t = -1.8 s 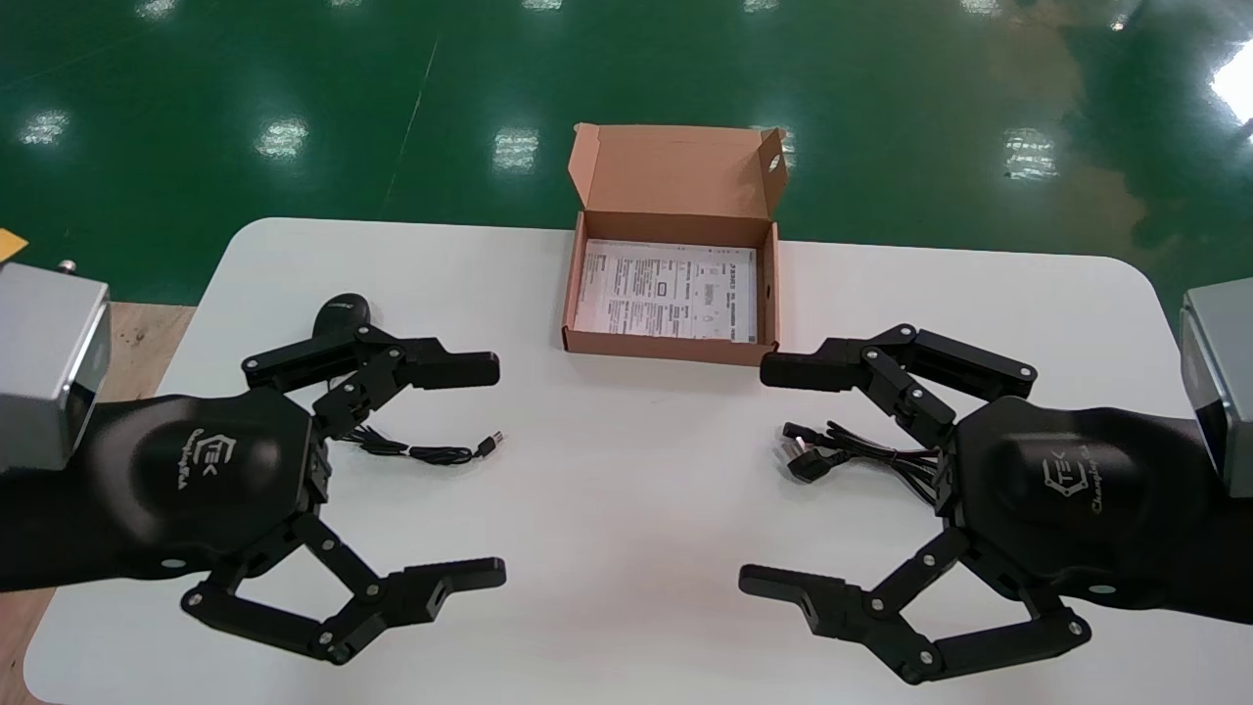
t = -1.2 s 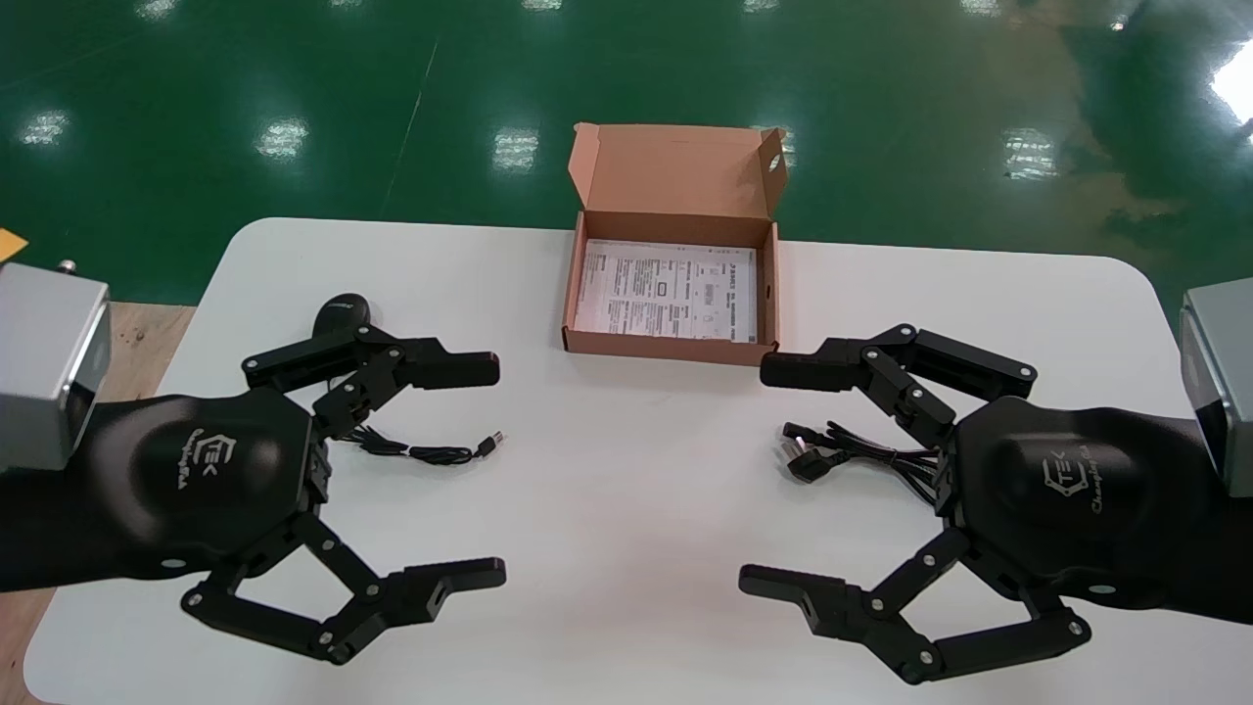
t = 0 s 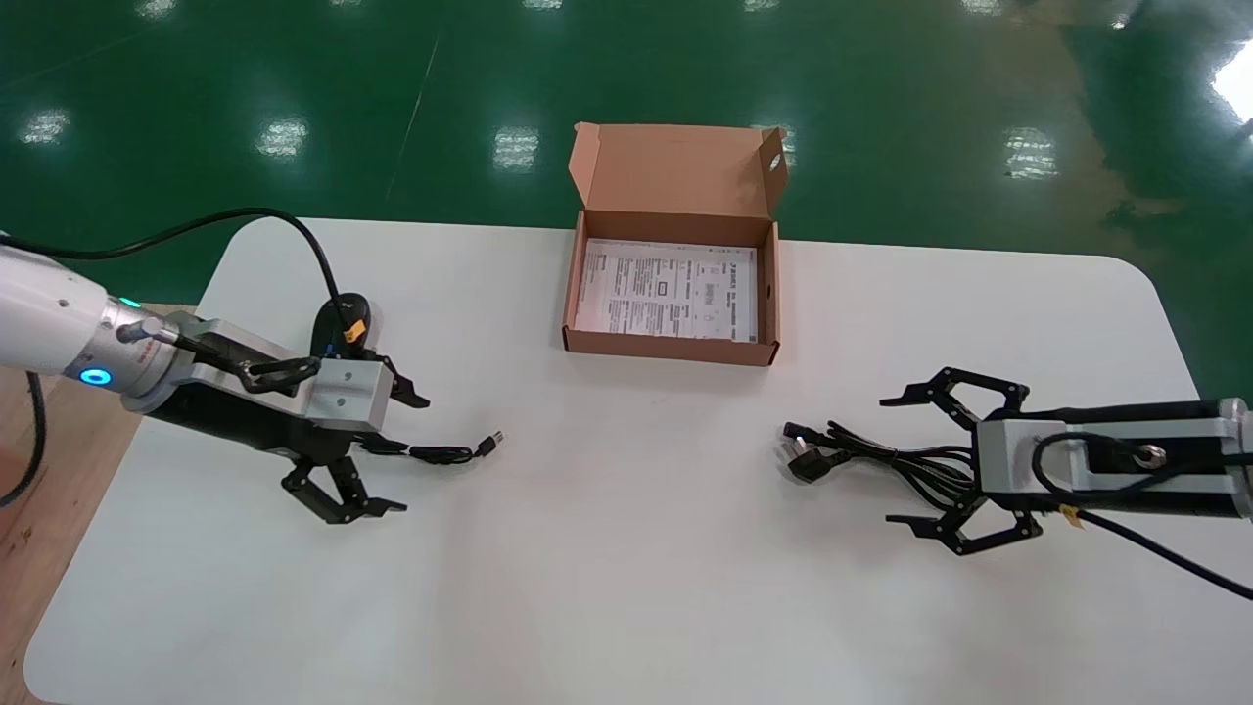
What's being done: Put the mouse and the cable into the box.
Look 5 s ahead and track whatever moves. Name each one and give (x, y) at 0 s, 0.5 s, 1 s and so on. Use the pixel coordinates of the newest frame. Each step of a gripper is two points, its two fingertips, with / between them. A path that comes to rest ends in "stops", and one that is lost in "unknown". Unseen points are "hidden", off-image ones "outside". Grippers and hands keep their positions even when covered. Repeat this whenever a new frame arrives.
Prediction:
robot's left gripper: (407, 501)/(429, 420) (414, 495)/(432, 417) (413, 490)/(429, 414) (413, 490)/(430, 413) (413, 490)/(430, 413) (409, 470)/(423, 396) (399, 479)/(414, 405) (397, 484)/(412, 413) (404, 475)/(414, 420) (411, 460)/(416, 435) (411, 442)/(412, 434)
robot's right gripper: (895, 488)/(891, 400) (897, 481)/(891, 401) (894, 513)/(886, 433) (893, 509)/(885, 429) (892, 488)/(886, 410) (892, 487)/(886, 408) (892, 487)/(886, 408) (892, 486)/(886, 409) (887, 479)/(882, 416) (880, 462)/(878, 433) (878, 450)/(877, 440)

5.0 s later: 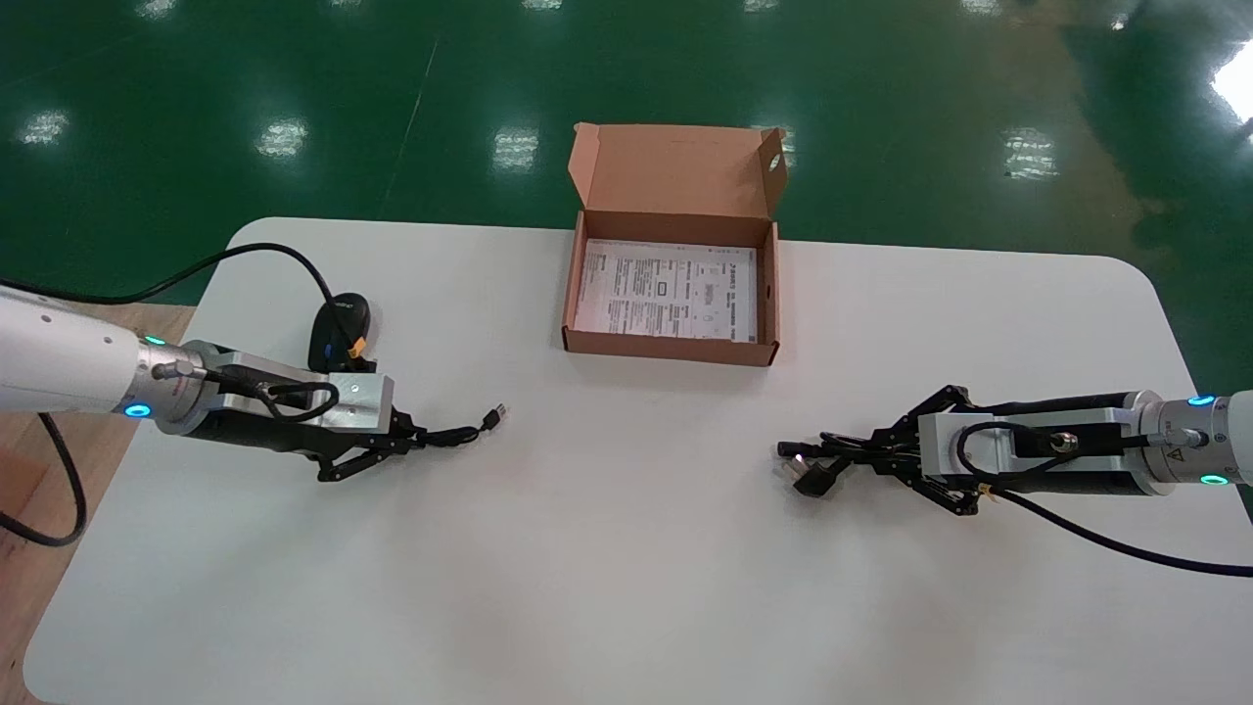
black wired mouse: (339, 337) (367, 150) (390, 13) (388, 64) (381, 63) (404, 48) (521, 118) (589, 182) (633, 198) (652, 236) (660, 255)
bundled black power cable: (883, 458) (780, 306) (698, 192) (697, 225) (680, 246) (669, 277) (673, 289) stops
robot's left gripper: (411, 442)/(412, 434) (374, 188)/(372, 180) outside outside outside outside outside (647, 124)/(647, 116) (693, 151)/(693, 143) (683, 199)/(683, 192) (657, 245)/(655, 239)
robot's right gripper: (878, 450)/(877, 440) (837, 274)/(838, 265) (696, 200)/(696, 191) (699, 209)/(700, 202) (673, 233)/(673, 225) (663, 247)/(664, 237) (735, 204)/(741, 175) (901, 199)/(922, 135) (954, 239)/(978, 159) (936, 259)/(956, 175) (972, 267)/(991, 180)

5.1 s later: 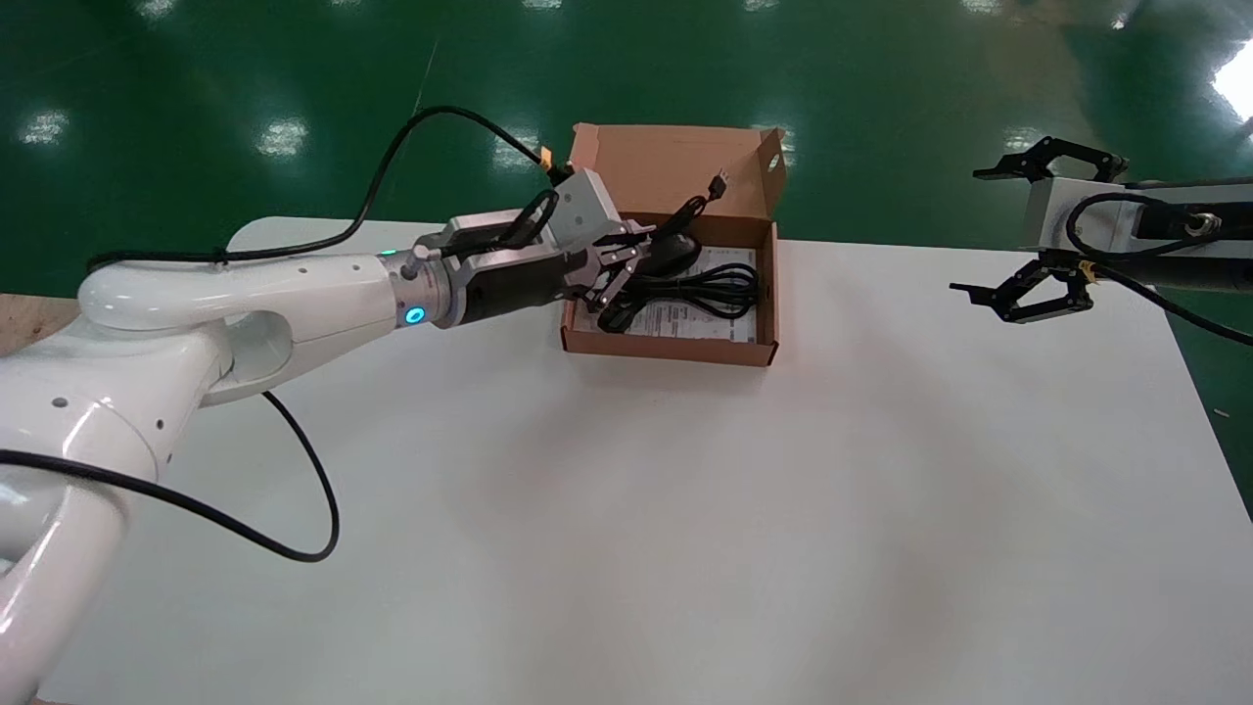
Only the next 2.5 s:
robot's left gripper: (657, 249)/(655, 243) (661, 259)/(657, 249) (660, 265)/(649, 235) (646, 272)/(615, 211) (607, 290)/(566, 209) (555, 361)/(521, 254)
robot's right gripper: (977, 269)/(996, 182) (984, 272)/(1004, 185) (959, 273)/(982, 186) (882, 280)/(916, 192) (826, 305)/(865, 212) (789, 380)/(822, 268)

